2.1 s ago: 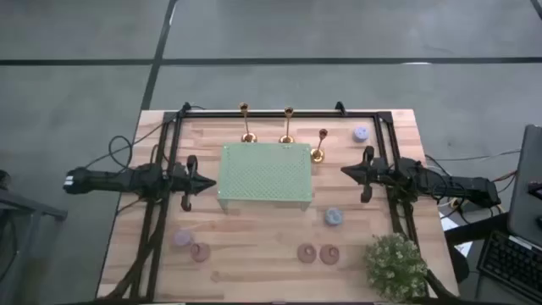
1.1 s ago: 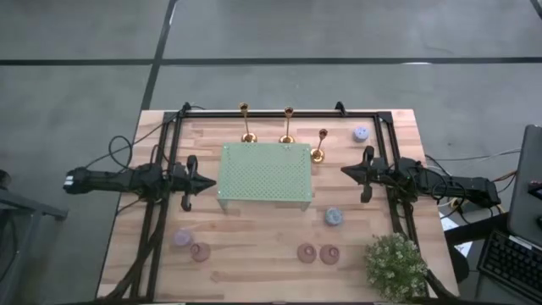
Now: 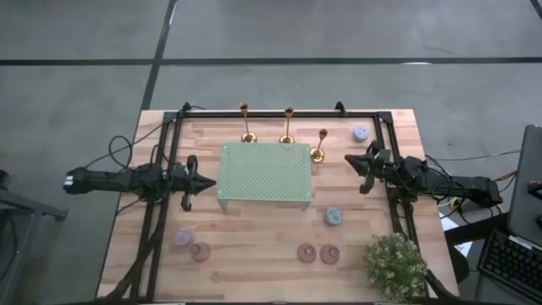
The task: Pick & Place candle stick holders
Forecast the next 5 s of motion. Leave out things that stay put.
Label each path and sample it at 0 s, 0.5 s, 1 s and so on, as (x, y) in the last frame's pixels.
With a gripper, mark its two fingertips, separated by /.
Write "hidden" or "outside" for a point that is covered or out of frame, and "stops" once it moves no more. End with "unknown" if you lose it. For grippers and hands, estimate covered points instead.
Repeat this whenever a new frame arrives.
short gold candlestick holder: (319, 147) (319, 147) (319, 147) (319, 147) (319, 147) (319, 147) (320, 145) (320, 140) (317, 136) (313, 135) (305, 139)
robot's right gripper: (344, 157)/(344, 156) (339, 151)/(339, 151) (330, 148)/(335, 142) (318, 146)/(326, 138) (317, 141)/(326, 134) (319, 136)/(328, 129) (320, 134)/(327, 130) (321, 132)/(325, 129) (321, 122)/(325, 119) (322, 116)/(326, 112) (306, 128)/(308, 125)

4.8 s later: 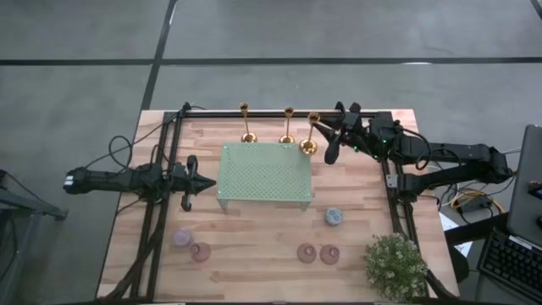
short gold candlestick holder: (310, 135) (298, 146) (299, 147) (299, 147) (297, 146) stops
robot's right gripper: (313, 123)/(316, 120) (303, 130)/(304, 128) (303, 140)/(304, 138) (306, 154)/(307, 152) (303, 165)/(305, 160) (297, 165)/(300, 159) (304, 157)/(306, 153) (310, 137)/(313, 134) (306, 142)/(309, 138) (298, 149)/(299, 144) (293, 148)/(295, 143)

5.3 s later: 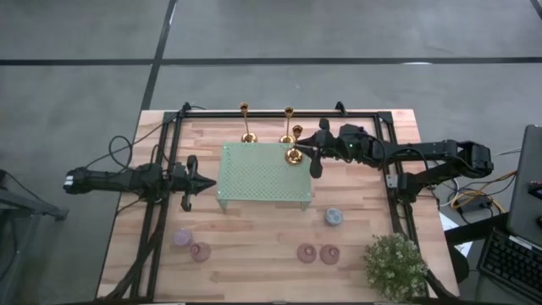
short gold candlestick holder: (295, 146) (293, 143) (281, 139) (276, 141) (271, 142) stops
robot's right gripper: (293, 146)/(294, 143) (292, 141)/(292, 140) (281, 136)/(281, 136) (268, 138)/(268, 138) (268, 140)/(268, 139) (268, 141)/(269, 139) (271, 140)/(272, 133) (281, 140)/(284, 133) (289, 124)/(295, 118) (285, 121)/(290, 115) (285, 118)/(287, 115)

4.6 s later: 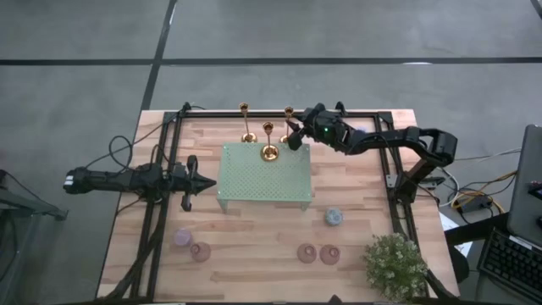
medium gold candlestick holder: (287, 128) (288, 127) (296, 123) (306, 123) (305, 134) (300, 139) stops
robot's right gripper: (286, 119)/(290, 114) (285, 117)/(286, 116) (292, 112)/(292, 112) (314, 105)/(315, 105) (307, 126)/(307, 125) (296, 127)/(296, 127) (293, 128)/(294, 128) (293, 129)/(294, 128) (295, 128)/(296, 124) (297, 128)/(299, 121) (299, 134)/(301, 127)

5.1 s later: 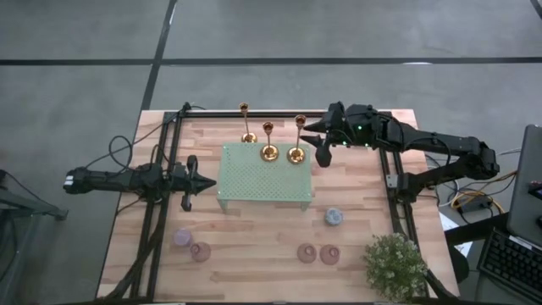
robot's right gripper: (300, 137)/(302, 129) (306, 156)/(307, 150) (306, 177)/(307, 170) (326, 224)/(325, 218) (331, 260)/(332, 255) (333, 261)/(334, 256) (334, 262)/(335, 257) (333, 261)/(333, 258) (333, 257)/(333, 255) (335, 244)/(335, 244) (321, 210)/(321, 209)

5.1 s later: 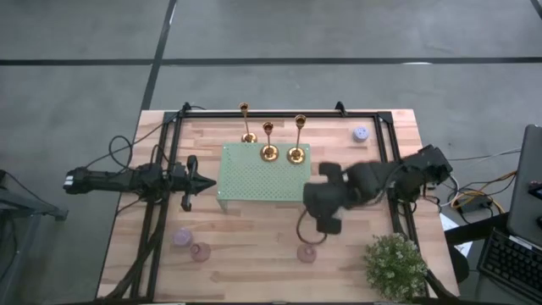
robot's right gripper: (315, 201)/(316, 200) (285, 174)/(285, 173) (276, 170)/(276, 170) (271, 167)/(271, 166) (269, 166)/(268, 165) (270, 167)/(270, 166) (270, 167)/(269, 166) (270, 169)/(269, 165) (270, 166)/(268, 160) (281, 173)/(280, 167) (293, 216)/(291, 210)

